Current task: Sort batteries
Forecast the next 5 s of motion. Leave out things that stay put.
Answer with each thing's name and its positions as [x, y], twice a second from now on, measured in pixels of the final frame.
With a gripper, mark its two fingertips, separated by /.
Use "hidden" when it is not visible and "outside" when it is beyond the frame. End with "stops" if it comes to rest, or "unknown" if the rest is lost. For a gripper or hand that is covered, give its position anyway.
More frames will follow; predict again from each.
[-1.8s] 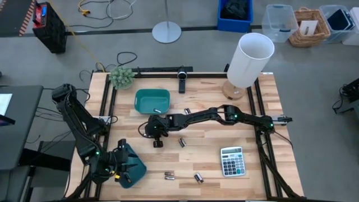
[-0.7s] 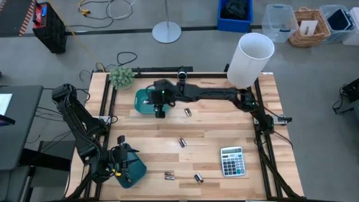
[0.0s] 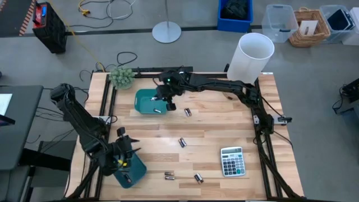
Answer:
black and silver AA battery: [154, 99] [155, 95] [158, 100] [161, 102] [163, 102] stops
robot's left gripper: [140, 141]/[141, 148] [142, 131]/[144, 137] [145, 119]/[148, 124] [159, 116]/[161, 122] [170, 129]/[169, 136] [173, 140]/[172, 146] [171, 153]/[169, 159] [170, 166]/[169, 171] [172, 177]/[171, 183] stops
robot's right gripper: [156, 100]/[155, 98] [155, 95]/[154, 90] [162, 81]/[161, 71] [177, 90]/[178, 81] [195, 104]/[197, 96] [192, 119]/[192, 110] [185, 128]/[185, 120] [185, 133]/[185, 124] [185, 135]/[184, 126] [186, 139]/[185, 130] [186, 139]/[184, 130]

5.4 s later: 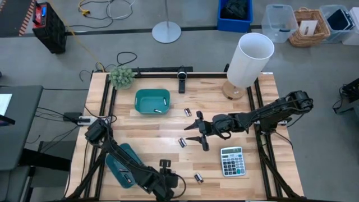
black and copper AA battery: hidden hidden hidden hidden hidden hidden [171, 166] [172, 155] [174, 146] [174, 140] [174, 140]
robot's left gripper: [172, 176]/[171, 182] [171, 177]/[170, 183] [168, 178]/[168, 184] [167, 178]/[167, 182] [167, 177]/[167, 179] [168, 177]/[168, 179] [169, 176]/[169, 178] [169, 160]/[169, 161] [165, 119]/[166, 121] [157, 104]/[158, 106] [158, 98]/[158, 100]
robot's right gripper: [186, 139]/[184, 130] [186, 139]/[184, 130] [186, 139]/[184, 130] [186, 139]/[184, 130] [186, 139]/[184, 130] [186, 139]/[184, 130] [186, 139]/[184, 130] [186, 139]/[184, 130] [186, 139]/[185, 130] [184, 131]/[184, 122] [182, 106]/[184, 97]

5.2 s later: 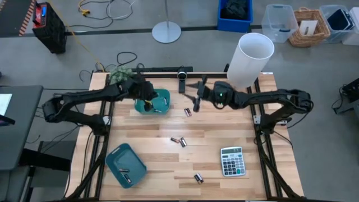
black and silver AA battery: [184, 141] [185, 141] [186, 140] hidden hidden hidden hidden hidden hidden hidden [206, 130]
robot's left gripper: [157, 94]/[158, 96] [159, 96]/[160, 100] [155, 90]/[156, 96] [139, 89]/[141, 96] [134, 94]/[135, 101] [135, 97]/[136, 104] stops
robot's right gripper: [182, 94]/[185, 85] [180, 96]/[182, 88] [177, 120]/[177, 112] [173, 139]/[173, 132] [170, 143]/[172, 136] [173, 143]/[175, 137] [174, 142]/[175, 139] [170, 143]/[170, 141] [153, 143]/[153, 142] [144, 149]/[145, 147] [144, 151]/[144, 148]

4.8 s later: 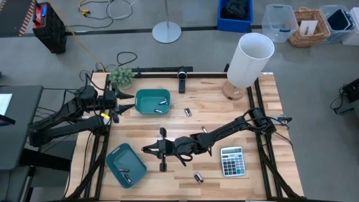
black and silver AA battery: [205, 130] [207, 129] [209, 128] [211, 127] hidden hidden hidden hidden hidden hidden hidden
robot's left gripper: [135, 97]/[136, 104] [135, 97]/[136, 104] [135, 97]/[136, 104] [135, 97]/[136, 104] [135, 97]/[136, 105] [135, 97]/[136, 105] [136, 97]/[137, 105] [149, 101]/[149, 108] [168, 109]/[168, 116] [188, 113]/[186, 120] [197, 123]/[195, 129]
robot's right gripper: [144, 151]/[144, 148] [136, 155]/[136, 153] [128, 161]/[128, 159] [127, 167]/[127, 162] [127, 167]/[127, 157] [132, 150]/[133, 143] [160, 132]/[162, 126] [186, 118]/[188, 112] [198, 115]/[201, 110] [208, 115]/[211, 109] [209, 117]/[212, 111]

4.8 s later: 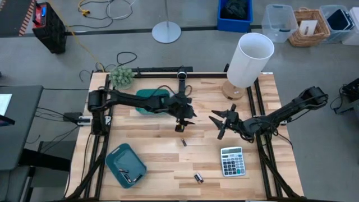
robot's left gripper: [196, 117]/[194, 124] [201, 126]/[197, 133] [208, 123]/[205, 129] [215, 125]/[211, 131] [218, 121]/[215, 127] [219, 119]/[216, 125] [218, 119]/[216, 125] [217, 123]/[215, 128] [214, 126]/[213, 127] [215, 127]/[215, 129] [218, 123]/[218, 124]
robot's right gripper: [209, 117]/[212, 111] [209, 117]/[212, 111] [209, 116]/[212, 111] [209, 117]/[212, 111] [210, 114]/[214, 109] [217, 115]/[220, 108] stops

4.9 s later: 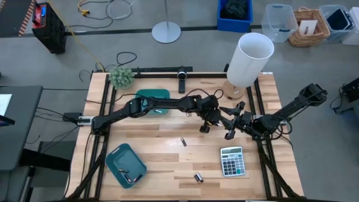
black and silver AA battery: [217, 123] [205, 111] [163, 93] [152, 101] [149, 98] stops
robot's left gripper: [218, 124]/[217, 126] [205, 110]/[205, 111] [164, 93]/[164, 94] [151, 91]/[155, 96] [150, 91]/[153, 98] [140, 96]/[142, 104] stops
robot's right gripper: [217, 115]/[220, 108] [217, 115]/[220, 108] [217, 115]/[220, 108] [215, 113]/[218, 106] [199, 117]/[202, 111] [179, 139]/[182, 132] [179, 145]/[183, 139] [180, 139]/[184, 134] [180, 141]/[185, 136] stops

